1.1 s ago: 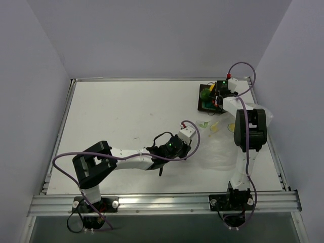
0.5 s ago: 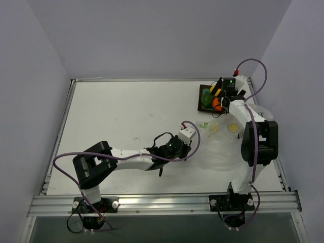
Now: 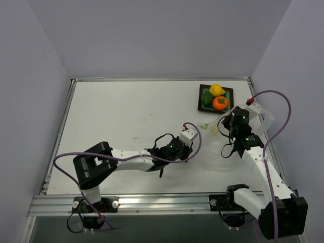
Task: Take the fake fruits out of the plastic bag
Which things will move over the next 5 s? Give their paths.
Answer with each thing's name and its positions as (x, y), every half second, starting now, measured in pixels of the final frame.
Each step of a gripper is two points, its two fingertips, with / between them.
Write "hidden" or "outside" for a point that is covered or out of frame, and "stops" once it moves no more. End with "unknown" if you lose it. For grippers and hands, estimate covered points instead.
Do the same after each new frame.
dark red fake apple: hidden hidden hidden hidden (222, 145) (221, 143) (221, 143) (220, 142) (221, 138) (223, 114) (224, 97)
robot's right gripper: (226, 117)/(228, 119) (241, 136)/(246, 142) (244, 137)/(251, 145) (228, 126)/(228, 126) (240, 138)/(241, 138) (237, 127)/(245, 136) (222, 131)/(229, 135) (215, 136)/(226, 142) (218, 133)/(228, 139) (221, 115)/(231, 122) (217, 92)/(227, 98)

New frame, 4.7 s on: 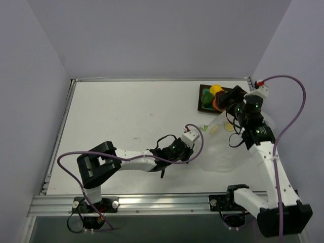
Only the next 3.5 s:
dark red fake apple: (223, 99) (225, 95) (229, 93) stops
robot's left gripper: (194, 152)/(194, 152) (194, 154)/(194, 154) (195, 153)/(195, 153) (194, 153)/(194, 153) (194, 153)/(194, 153) (190, 144)/(194, 147) (176, 133)/(193, 142) (117, 120)/(137, 123)
robot's right gripper: (220, 96)/(230, 103) (222, 92)/(231, 98) (229, 84)/(237, 90) (224, 86)/(234, 91) (226, 79)/(238, 88) (229, 86)/(241, 97) (234, 95)/(247, 105) (226, 111)/(240, 115)

